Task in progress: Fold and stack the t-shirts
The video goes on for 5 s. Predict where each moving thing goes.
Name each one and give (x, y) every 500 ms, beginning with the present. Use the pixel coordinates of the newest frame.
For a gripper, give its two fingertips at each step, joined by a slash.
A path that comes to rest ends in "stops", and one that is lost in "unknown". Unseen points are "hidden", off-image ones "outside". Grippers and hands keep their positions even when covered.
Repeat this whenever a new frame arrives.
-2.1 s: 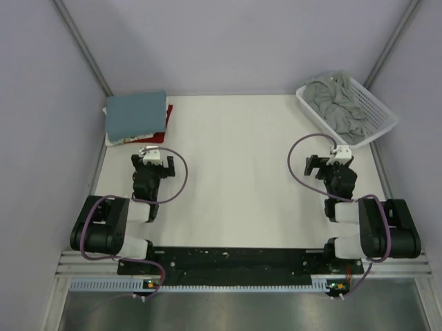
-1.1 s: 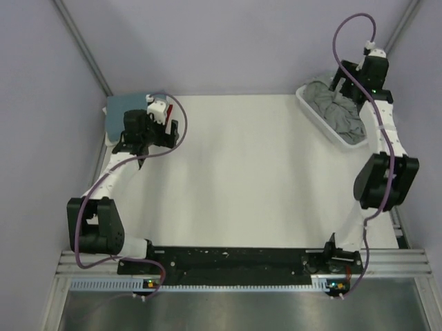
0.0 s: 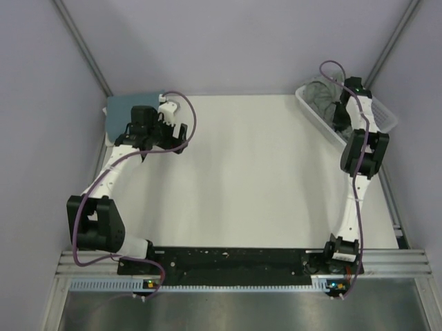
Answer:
grey t-shirt: (335, 105) (339, 90) (311, 63) (220, 143) (226, 157) (226, 157) (226, 157) (227, 155) (239, 156) (253, 161) (248, 156)
robot's left gripper: (168, 135)/(187, 144) (167, 135)/(186, 143) (159, 131)/(180, 139) (133, 127)/(156, 131) (151, 143)/(168, 151) (162, 172)/(175, 181) (149, 173)/(164, 180) (148, 170)/(163, 177) (168, 165)/(181, 175) (203, 166)/(212, 176) (209, 178)/(209, 178)
robot's right gripper: (337, 131)/(337, 131) (361, 67)/(361, 67) outside (241, 87)/(241, 87) (264, 127)/(275, 127) (229, 183)/(236, 173) (213, 185)/(216, 180) (206, 146)/(207, 146) (283, 112)/(283, 112) (293, 127)/(293, 127) (294, 127)/(294, 127)

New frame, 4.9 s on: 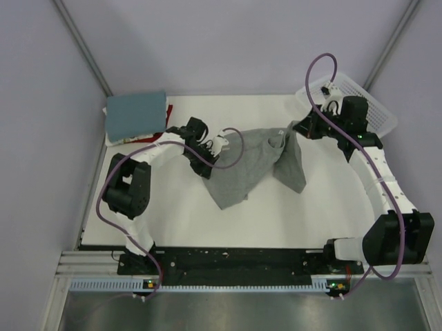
grey t-shirt: (253, 161) (229, 138) (154, 102) (180, 108) (207, 114) (185, 138) (162, 172) (213, 176) (233, 174) stops
robot's left gripper: (210, 178)/(210, 178) (157, 117)/(157, 117) (68, 50)/(68, 50) (131, 56)/(131, 56) (147, 36)/(147, 36) outside (20, 5)/(20, 5) (198, 69)/(207, 78) (209, 91)/(222, 111) (176, 188)/(182, 205) (167, 220)/(169, 236)
robot's right gripper: (294, 127)/(294, 127) (269, 104)/(269, 104) (240, 48)/(241, 47) (261, 117)/(262, 117) (271, 125)/(272, 125) (246, 135)/(246, 134) (232, 142)/(232, 142) (280, 156)/(281, 156) (300, 154)/(319, 161) (274, 174)/(294, 168) (286, 226)/(287, 203)

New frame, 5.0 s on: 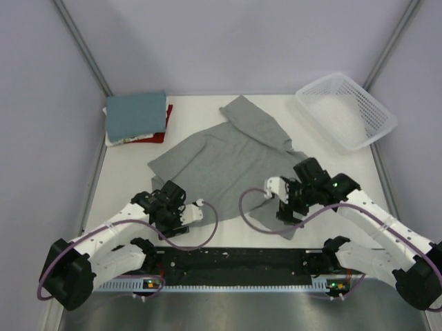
grey t-shirt: (233, 174) (233, 174) (236, 164) (244, 167) (252, 176) (257, 179) (256, 128) (277, 84) (264, 111) (257, 135) (249, 160)
robot's left gripper: (167, 219)/(170, 236) (168, 224)/(168, 224) (162, 201)/(162, 201) (126, 119)/(126, 119) (98, 92)/(98, 92) (136, 99)/(136, 99) (162, 57)/(162, 57) (156, 48)/(156, 48) (172, 153)/(172, 153) (161, 206)/(161, 206) (165, 185)/(165, 185)
robot's right gripper: (285, 221)/(287, 198) (294, 242)/(288, 225) (287, 211)/(287, 211) (342, 125)/(343, 125) (432, 106)/(434, 105) (359, 79)/(360, 79) (335, 45)/(336, 44) (357, 52)/(357, 51) (304, 191)/(304, 190) (303, 220)/(303, 219) (303, 190)/(303, 190)

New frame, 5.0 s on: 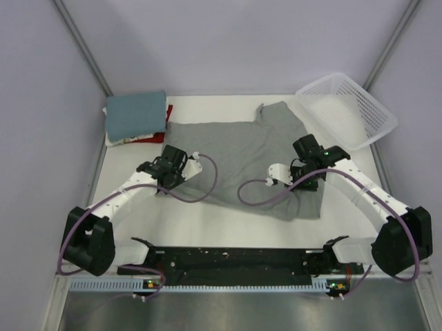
grey t-shirt: (249, 161) (248, 155) (248, 153) stops
robot's left gripper: (165, 183)/(165, 183) (166, 167)/(166, 167) (164, 162)/(164, 162) (165, 166)/(165, 166) (165, 165)/(165, 165) (165, 165)/(165, 165) (159, 158)/(164, 164) (158, 149)/(166, 158) (163, 178)/(168, 186) (165, 183)/(165, 183) (164, 184)/(164, 184)
robot's right gripper: (302, 188)/(302, 188) (302, 156)/(303, 155) (301, 144)/(301, 143) (300, 138)/(300, 137) (299, 130)/(299, 130) (297, 126)/(297, 126) (297, 124)/(300, 111) (312, 121)/(330, 118) (311, 172)/(325, 178) (316, 183)/(322, 187) (323, 182)/(324, 182)

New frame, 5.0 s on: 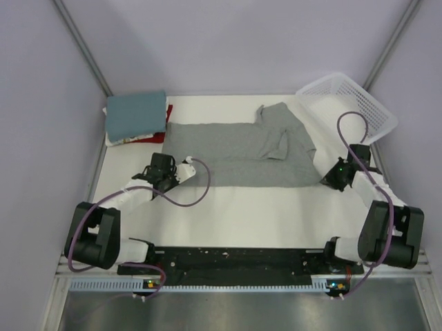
grey t-shirt: (247, 151) (251, 165) (252, 178) stops
robot's left gripper: (164, 184)/(164, 184) (164, 198)/(164, 198) (167, 219)/(167, 219) (163, 188)/(169, 201) (164, 191)/(168, 196) (166, 195)/(169, 198) (168, 197)/(168, 197) (166, 194)/(166, 194) stops
robot's right gripper: (323, 182)/(324, 182) (333, 187)/(333, 188) (337, 207)/(337, 207) (346, 189)/(357, 204) (304, 170)/(315, 174) (290, 181)/(300, 184) (291, 184)/(291, 184) (281, 171)/(282, 171) (267, 165)/(267, 165) (250, 159)/(260, 158) (265, 164)/(266, 164)

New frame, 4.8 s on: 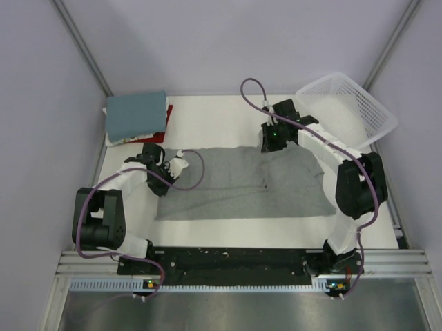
grey t-shirt: (251, 179) (251, 179) (251, 179) (251, 179) (251, 182) (250, 186) stops
robot's left gripper: (166, 194)/(166, 194) (163, 192)/(166, 196) (162, 179)/(168, 187) (160, 214)/(164, 223) (162, 218)/(162, 218) (160, 224)/(160, 224) (155, 224)/(157, 229) (153, 172)/(160, 179) (159, 152)/(167, 155) (161, 160)/(169, 161) (161, 159)/(169, 161)
robot's right gripper: (262, 152)/(263, 151) (265, 171)/(265, 171) (288, 160)/(302, 163) (317, 204)/(328, 216) (324, 213)/(324, 213) (328, 216)/(328, 216) (327, 222)/(328, 224) (311, 162)/(323, 170) (289, 121)/(300, 122) (281, 131)/(290, 132) (281, 134)/(281, 134)

